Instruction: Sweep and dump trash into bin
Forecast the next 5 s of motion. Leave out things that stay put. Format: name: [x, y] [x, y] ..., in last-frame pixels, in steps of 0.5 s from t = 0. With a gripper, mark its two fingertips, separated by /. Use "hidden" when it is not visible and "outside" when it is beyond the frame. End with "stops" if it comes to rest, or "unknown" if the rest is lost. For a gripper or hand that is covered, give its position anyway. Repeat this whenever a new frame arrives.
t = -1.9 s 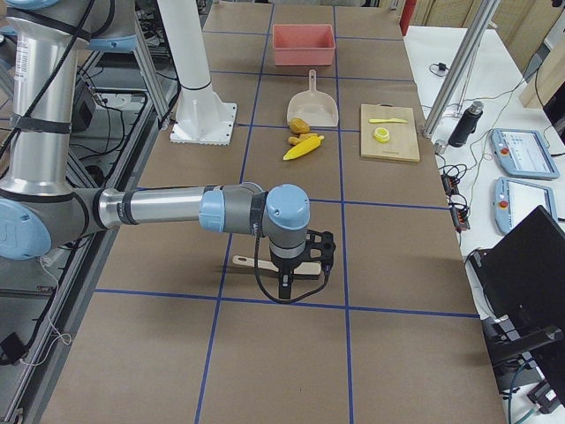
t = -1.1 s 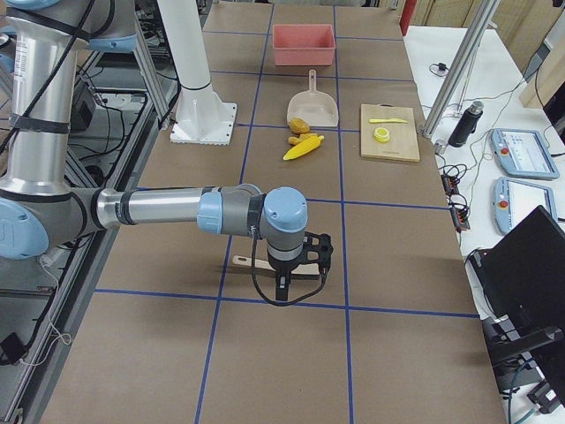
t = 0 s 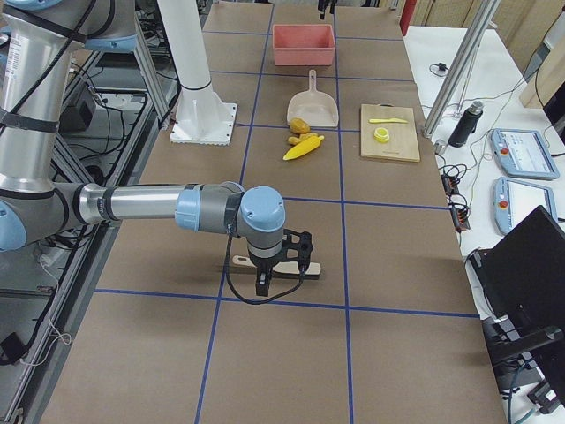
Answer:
beige hand brush with black bristles: [279, 268] [279, 268] [279, 268] [279, 268] [279, 268] [279, 268] [279, 268] [280, 260] [282, 244] [283, 227] [282, 188]
robot's left gripper: [325, 20]/[316, 25] [331, 49]/[316, 54] [328, 58]/[310, 61] [326, 59]/[307, 61] [325, 73]/[307, 75] [319, 90]/[301, 91] [316, 94]/[299, 95] [315, 98]/[298, 99] stops
robot's right gripper: [269, 258]/[265, 289] [273, 250]/[269, 281] [271, 244]/[265, 272] [263, 243]/[259, 270] [258, 241]/[254, 267] [252, 256]/[247, 282] [251, 252]/[246, 277] [247, 254]/[241, 276] [245, 259]/[243, 266] [245, 218]/[244, 225] [244, 175]/[243, 181]

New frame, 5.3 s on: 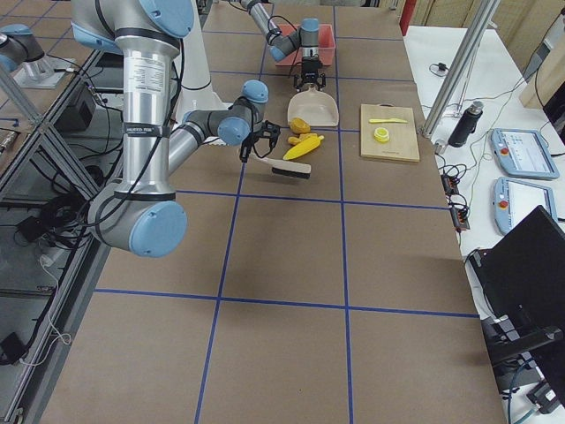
beige hand brush with black bristles: [281, 166] [282, 153] [284, 147] [286, 145] [288, 153] [289, 153] [290, 144] [290, 137] [291, 130] [291, 123] [292, 115]
yellow toy corn cob: [303, 148] [303, 148] [303, 148] [303, 147] [303, 147] [304, 146] [305, 142] [304, 135] [303, 128] [303, 122] [302, 118]
brown toy potato: [299, 125] [299, 125] [299, 125] [299, 125] [299, 125] [300, 125] [302, 124] [303, 117] [304, 111] [305, 105] [307, 100]
tan toy ginger root: [301, 139] [301, 139] [301, 139] [301, 139] [301, 139] [302, 138] [304, 135] [303, 128] [302, 121] [302, 114] [303, 111]
robot's right gripper: [246, 159]/[245, 164] [247, 145]/[246, 150] [250, 141]/[249, 146] [252, 138]/[251, 142] [254, 150]/[253, 154] [256, 151]/[255, 155] [256, 142]/[256, 146] [256, 132]/[256, 136] [258, 125]/[258, 129] [260, 118]/[260, 122] [261, 110]/[261, 114]

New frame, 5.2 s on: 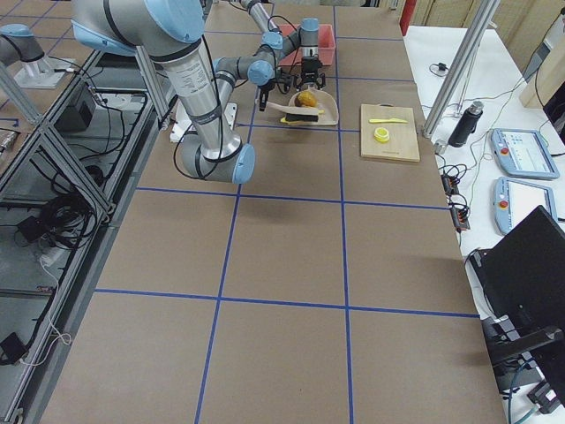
beige hand brush with black bristles: [292, 112] [295, 107] [297, 102] [300, 99] [303, 97] [309, 124] [315, 152] [317, 182] [305, 219] [293, 255] [286, 273]
beige dustpan: [313, 103] [313, 103] [313, 103] [313, 103] [313, 103] [313, 104] [313, 104] [313, 104] [315, 101] [317, 98] [318, 83]
yellow toy corn cob: [302, 117] [306, 115] [309, 114] [312, 113] [312, 113] [312, 113] [312, 114] [312, 113] [314, 110] [316, 107] [318, 90]
brown toy potato: [307, 99] [308, 97] [308, 95] [308, 94] [308, 94] [308, 96] [308, 98] [308, 99] [310, 97] [311, 94] [311, 79]
tan toy ginger root: [304, 110] [304, 109] [304, 108] [304, 107] [304, 107] [304, 107] [304, 108] [304, 107] [305, 105] [306, 103] [307, 89]
robot's left gripper: [314, 100]/[297, 101] [314, 100]/[297, 101] [314, 100]/[297, 101] [314, 100]/[297, 101] [313, 100]/[296, 100] [313, 99]/[296, 100] [312, 100]/[298, 101] [309, 102]/[301, 103] [305, 103]/[305, 103] [306, 101]/[306, 101] [315, 85]/[315, 85]
robot's right gripper: [262, 108]/[261, 112] [264, 102]/[264, 106] [266, 98]/[265, 102] [270, 94]/[270, 98] [275, 93]/[274, 97] [276, 100]/[275, 104] [280, 134]/[280, 139] [283, 182]/[283, 188] [265, 238]/[264, 245] [247, 268]/[246, 276] [249, 267]/[248, 275]

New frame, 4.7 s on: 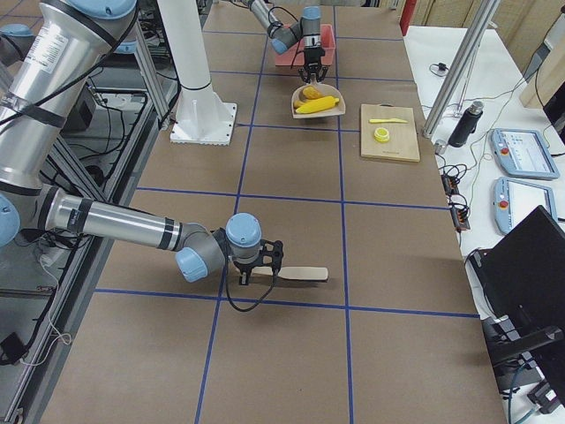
beige dustpan: [318, 97] [319, 69] [320, 41] [320, 19] [314, 11] [312, 4] [316, 1] [317, 2] [318, 4] [320, 15] [323, 33]
yellow toy corn cob: [317, 105] [319, 76] [321, 47] [320, 24] [313, 17] [312, 26] [316, 49] hidden hidden hidden hidden
brown toy potato: [312, 93] [311, 66] [311, 39] [309, 18] [305, 9] [303, 7] [304, 25] [299, 44] [294, 45] stops
tan toy ginger root: [306, 102] [308, 76] [310, 50] [309, 29] [304, 20] [305, 21] [315, 36] [320, 44] [320, 45] hidden hidden
robot's left gripper: [310, 95]/[309, 95] [317, 70]/[316, 70] [315, 39]/[315, 39] [301, 18]/[301, 18] [296, 5]/[295, 6] outside outside outside outside [311, 3]/[310, 3] [313, 29]/[313, 29]
robot's right gripper: [248, 268]/[247, 276] [249, 267]/[248, 275] [249, 268]/[248, 275] [251, 260]/[249, 277] [257, 256]/[254, 284] [274, 274]/[273, 306] [282, 279]/[281, 314] [284, 286]/[284, 321] [286, 292]/[287, 327] [285, 293]/[286, 328] [284, 296]/[284, 331]

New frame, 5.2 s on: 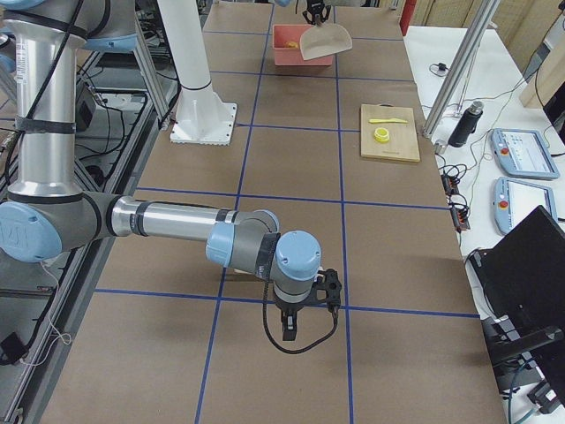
beige dustpan: [324, 39] [320, 66] [315, 93] [317, 102] [320, 106] stops
robot's left gripper: [314, 37]/[314, 37] [311, 72]/[311, 72] [309, 90]/[309, 90] [315, 99]/[315, 99] [319, 100]/[312, 100] [329, 81]/[310, 83] [344, 50]/[327, 55] [339, 23]/[326, 29] [325, 4]/[319, 8] outside/[317, 1] outside/[310, 2]
robot's right gripper: [286, 296]/[287, 331] [286, 299]/[287, 334] [284, 301]/[285, 336] [282, 301]/[283, 336] [282, 301]/[283, 336] [283, 301]/[284, 336] [283, 301]/[284, 336] [283, 301]/[285, 336] [283, 301]/[285, 337] [281, 304]/[282, 339] [280, 306]/[281, 341]

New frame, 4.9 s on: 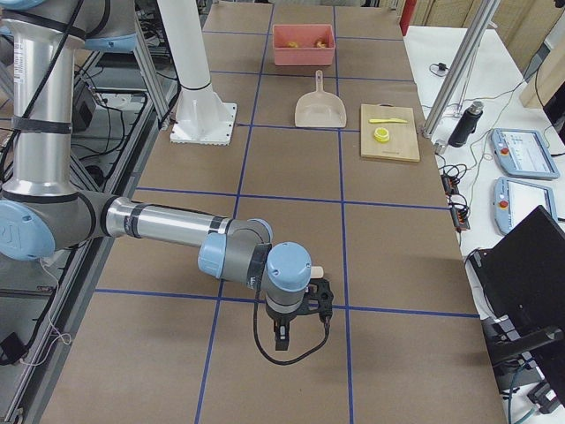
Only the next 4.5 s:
robot's right gripper: [280, 305]/[281, 341] [281, 305]/[282, 340] [282, 305]/[283, 340] [282, 305]/[284, 340] [283, 304]/[284, 339] [283, 304]/[284, 339] [283, 304]/[284, 339] [283, 304]/[285, 339] [283, 304]/[285, 339] [293, 299]/[291, 334]

